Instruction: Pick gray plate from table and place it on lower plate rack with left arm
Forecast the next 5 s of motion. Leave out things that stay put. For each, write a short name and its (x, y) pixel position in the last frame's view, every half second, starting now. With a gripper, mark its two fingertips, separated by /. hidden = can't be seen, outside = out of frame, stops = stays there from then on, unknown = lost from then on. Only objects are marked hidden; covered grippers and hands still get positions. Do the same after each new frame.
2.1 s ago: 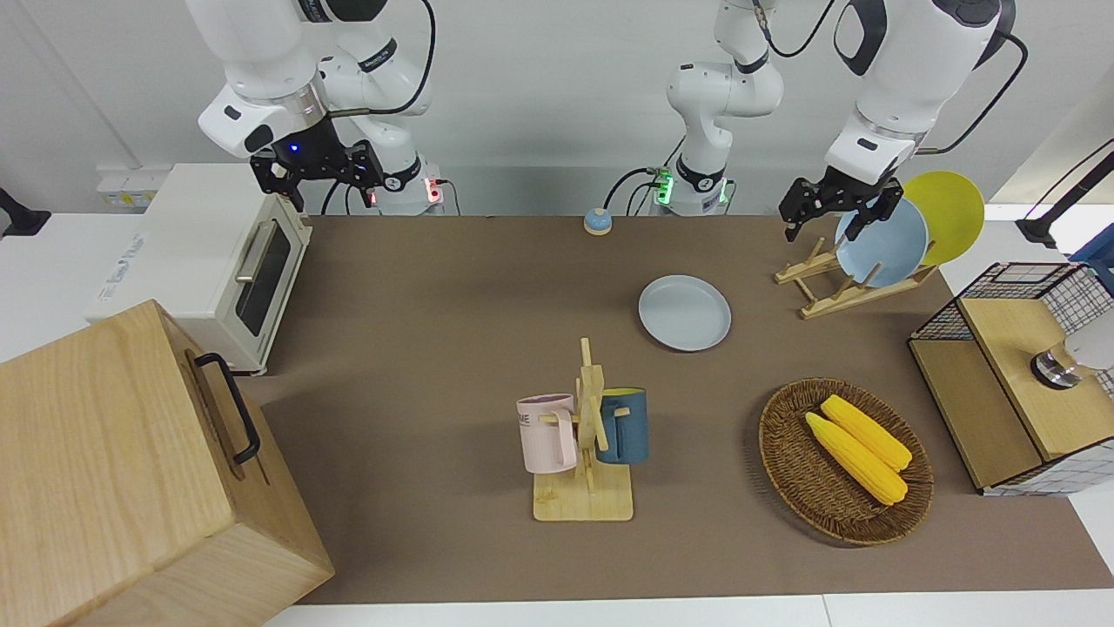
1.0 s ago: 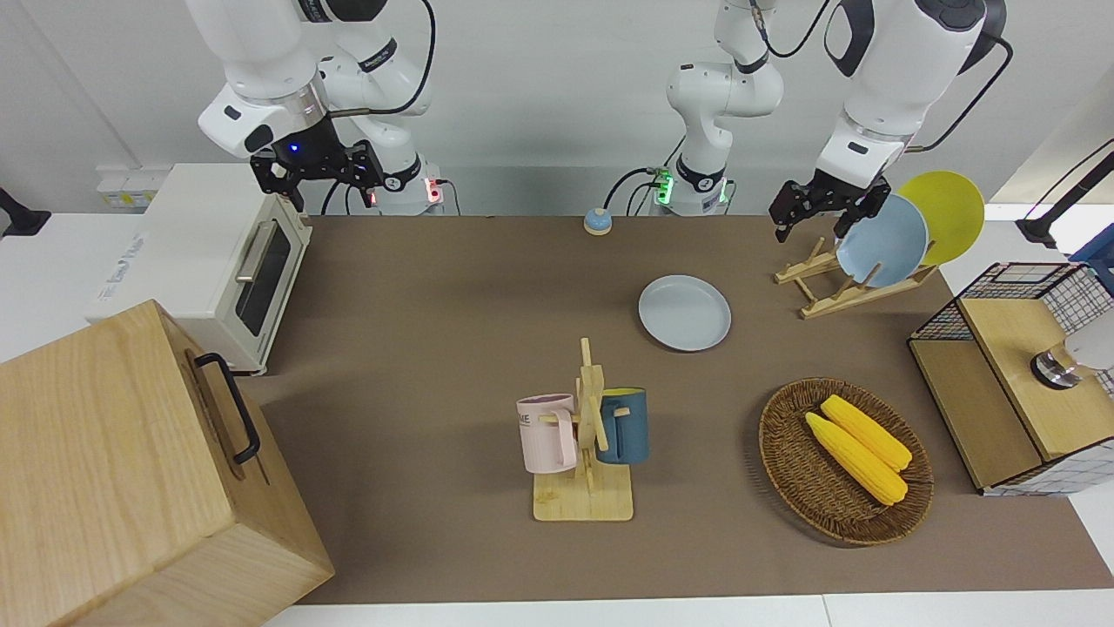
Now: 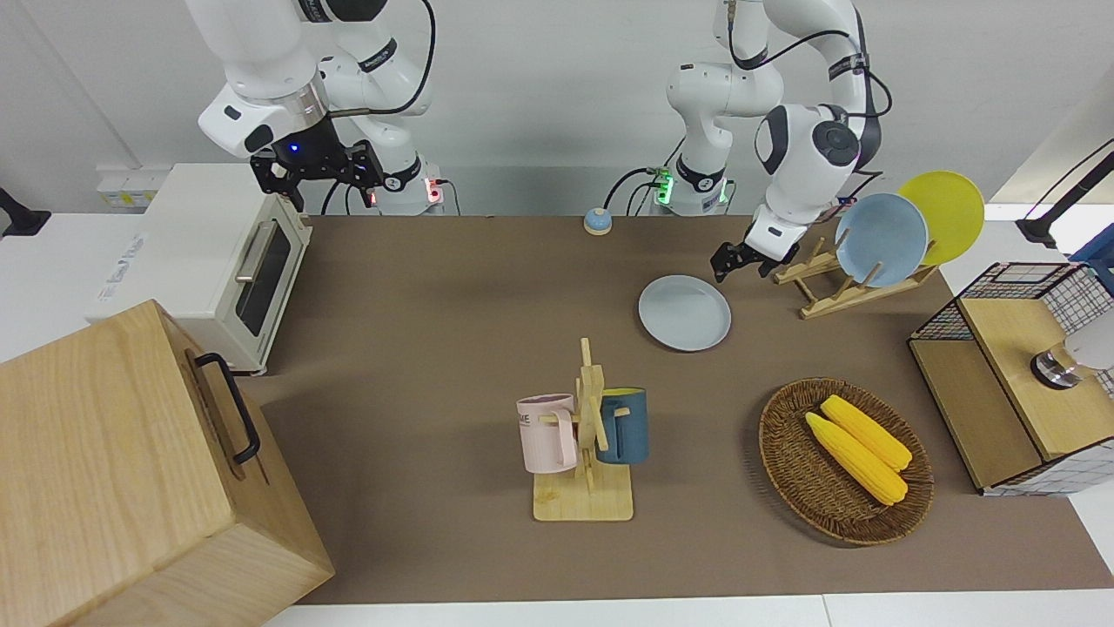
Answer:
gray plate: (684, 312) (684, 312) (683, 311) (679, 308) (679, 309) (689, 296) (721, 271) (767, 252) (809, 235) (840, 222) (865, 213)
robot's left gripper: (720, 278)/(760, 273) (705, 294)/(741, 287) (710, 298)/(724, 295) (715, 298)/(717, 298) (716, 299)/(717, 298) (725, 284)/(727, 284) (756, 251)/(757, 251) (805, 227)/(806, 227) (862, 204)/(863, 203) (900, 182)/(902, 181) (907, 175)/(908, 174)

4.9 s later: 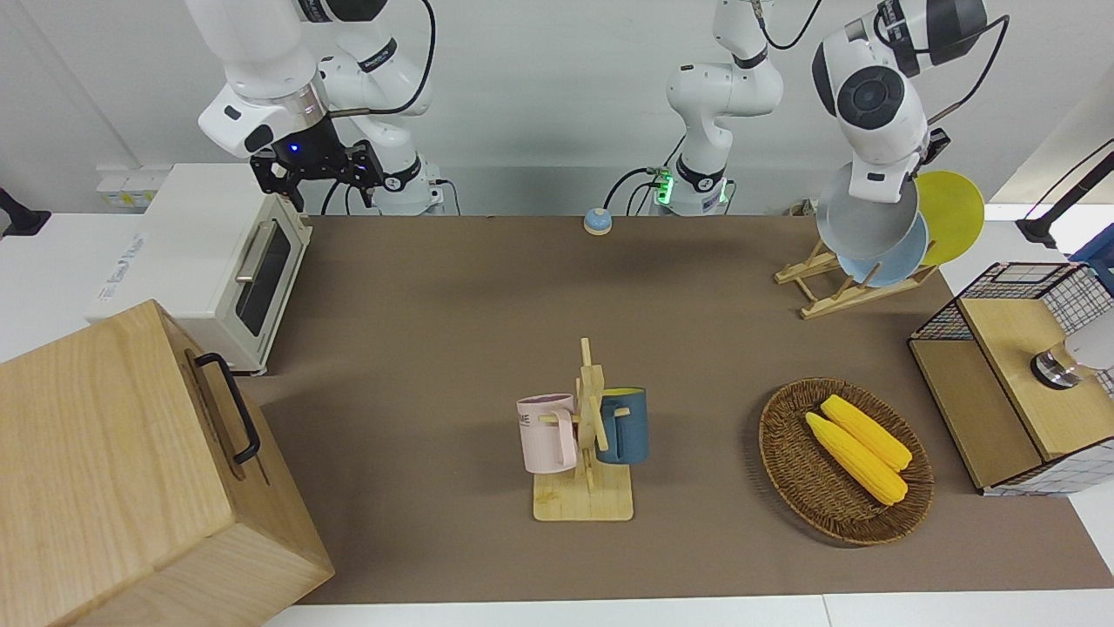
gray plate: (867, 211) (851, 228) (841, 244) (837, 253) (833, 259) stops
robot's left gripper: (909, 174)/(911, 173) (886, 189)/(887, 188) (873, 203)/(874, 202) (866, 214)/(867, 213) (858, 220)/(859, 219) (854, 223)/(855, 222) (841, 235)/(864, 210) (829, 242)/(867, 208) (804, 251)/(849, 224) (772, 254)/(822, 246) (775, 240)/(826, 238)

